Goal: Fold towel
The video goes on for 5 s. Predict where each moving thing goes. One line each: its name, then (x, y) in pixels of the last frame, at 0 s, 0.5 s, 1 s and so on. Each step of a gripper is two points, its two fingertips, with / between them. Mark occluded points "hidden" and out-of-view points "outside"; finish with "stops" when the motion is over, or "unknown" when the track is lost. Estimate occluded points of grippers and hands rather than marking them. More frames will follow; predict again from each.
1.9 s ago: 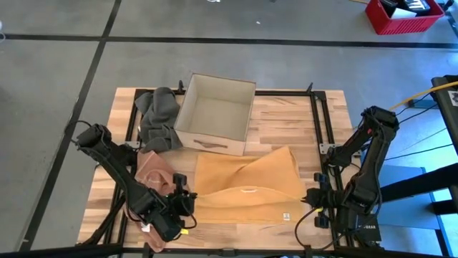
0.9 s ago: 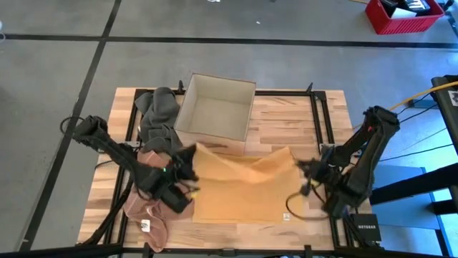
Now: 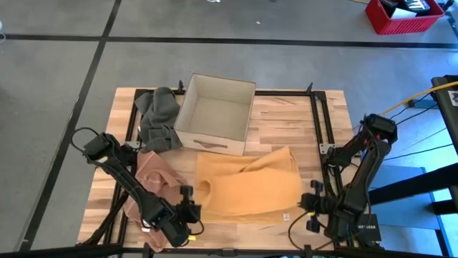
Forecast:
beige fabric box: (215, 115) (215, 115) (215, 115) (215, 115) (215, 115) (217, 114) (233, 102) (254, 95) (264, 95) (270, 97) (270, 97)
robot's left gripper: (201, 208)/(201, 208) (195, 219)/(195, 219) (190, 218)/(190, 222) (203, 202)/(203, 211) (209, 158)/(211, 166) (202, 161)/(204, 169) stops
robot's right gripper: (297, 206)/(297, 206) (301, 222)/(301, 222) (304, 227)/(304, 222) (277, 215)/(277, 205) (240, 150)/(241, 140) (233, 145)/(233, 139) (251, 130)/(251, 129) (271, 122)/(271, 122) (282, 122)/(282, 122) (288, 123)/(289, 120) (283, 127)/(288, 116)

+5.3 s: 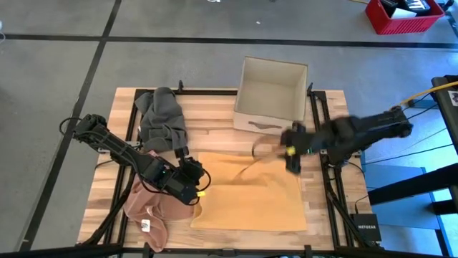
robot's left gripper: (202, 165)/(204, 173) (207, 217)/(206, 225) (207, 229)/(206, 237) (203, 222)/(202, 230) (203, 218)/(203, 219) (201, 223)/(201, 223) (200, 222)/(200, 229) (199, 219)/(198, 227) (199, 220)/(199, 221) (199, 223)/(199, 223) (203, 190)/(203, 190)
robot's right gripper: (276, 160)/(278, 149) (290, 235)/(288, 223) (284, 243)/(281, 231) (282, 233)/(281, 222) (282, 232)/(281, 220) (294, 236)/(292, 225) (292, 231)/(292, 225) (292, 231)/(291, 222) (292, 230)/(292, 224) (290, 230)/(290, 229) (288, 200)/(288, 200)

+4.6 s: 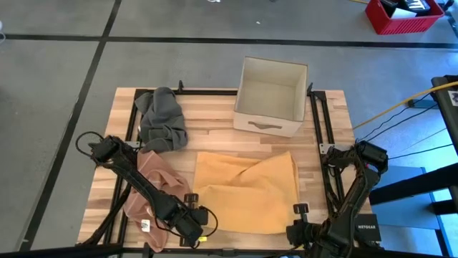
orange towel: (246, 193) (246, 191) (246, 182) (248, 165) (248, 167) (246, 179) (246, 182) (246, 184) (246, 184) (245, 189) (244, 193)
robot's left gripper: (200, 222)/(200, 222) (204, 178)/(204, 178) (203, 124)/(203, 124) (203, 93)/(203, 93) (203, 111)/(203, 111) (197, 153)/(197, 154) (200, 180)/(200, 180) (199, 195)/(199, 196) (199, 206)/(199, 206) (196, 217)/(196, 218) (199, 225)/(199, 225)
robot's right gripper: (290, 228)/(290, 227) (289, 190)/(290, 189) (294, 138)/(294, 138) (316, 98)/(316, 98) (306, 120)/(306, 120) (298, 162)/(298, 162) (299, 191)/(299, 190) (299, 208)/(299, 208) (297, 212)/(297, 212) (298, 220)/(298, 219) (300, 218)/(300, 217)

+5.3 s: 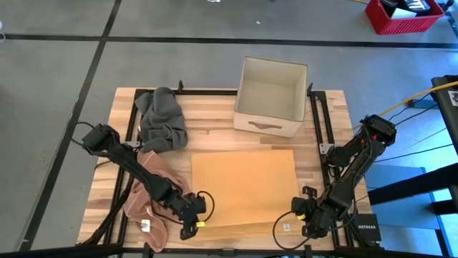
orange towel: (243, 194) (244, 200) (245, 204) (245, 205) (244, 205) (243, 204) (241, 202) (240, 199) stops
robot's left gripper: (198, 227)/(198, 227) (197, 231)/(197, 231) (195, 235)/(195, 235) (193, 236)/(193, 236) (185, 240)/(186, 247) (209, 183)/(210, 189) (196, 163)/(197, 167) (203, 169)/(205, 172) (194, 181)/(195, 185) (197, 181)/(198, 185) (192, 203)/(192, 207)
robot's right gripper: (299, 217)/(299, 217) (301, 219)/(301, 218) (302, 231)/(302, 231) (305, 244)/(305, 239) (312, 249)/(311, 239) (280, 209)/(280, 201) (288, 203)/(288, 196) (285, 219)/(283, 211) (285, 227)/(283, 219) (286, 226)/(285, 218) (283, 221)/(282, 213)

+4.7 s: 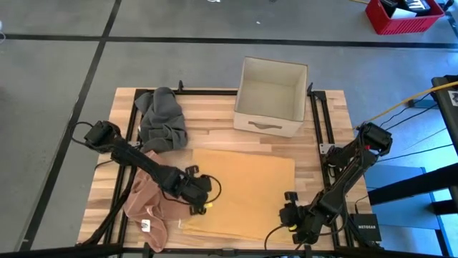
robot's left gripper: (205, 191)/(206, 196) (190, 204)/(190, 208) (189, 207)/(189, 211) (204, 209)/(204, 214) (209, 225)/(208, 235) (197, 232)/(196, 240) (192, 225)/(191, 232) (191, 221)/(190, 228) stops
robot's right gripper: (281, 225)/(280, 217) (285, 217)/(284, 209) (291, 214)/(290, 207) (284, 217)/(284, 209) (281, 237)/(279, 224) (283, 250)/(280, 235) (283, 238)/(283, 224) (287, 248)/(287, 234) (290, 243)/(290, 235) (291, 240)/(290, 236) (291, 238)/(291, 237)

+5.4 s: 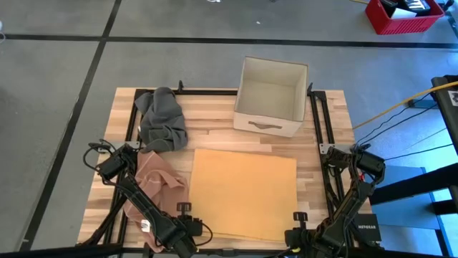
orange towel: (243, 196) (244, 196) (246, 204) (248, 209) (248, 210) (247, 207) (246, 200) (245, 196) stops
robot's left gripper: (191, 223)/(191, 226) (192, 225)/(192, 225) (193, 234)/(193, 235) (190, 240)/(190, 240) (193, 241)/(192, 246) (208, 219)/(208, 228) (201, 188)/(202, 195) (206, 190)/(207, 197) (213, 180)/(214, 187) (216, 180)/(218, 187) (217, 180)/(217, 188)
robot's right gripper: (291, 238)/(291, 237) (297, 236)/(297, 236) (302, 245)/(302, 245) (303, 252)/(303, 252) (304, 255)/(303, 248) (288, 239)/(289, 229) (288, 215)/(289, 206) (291, 207)/(292, 199) (290, 194)/(290, 186) (286, 200)/(286, 190) (288, 201)/(288, 186)

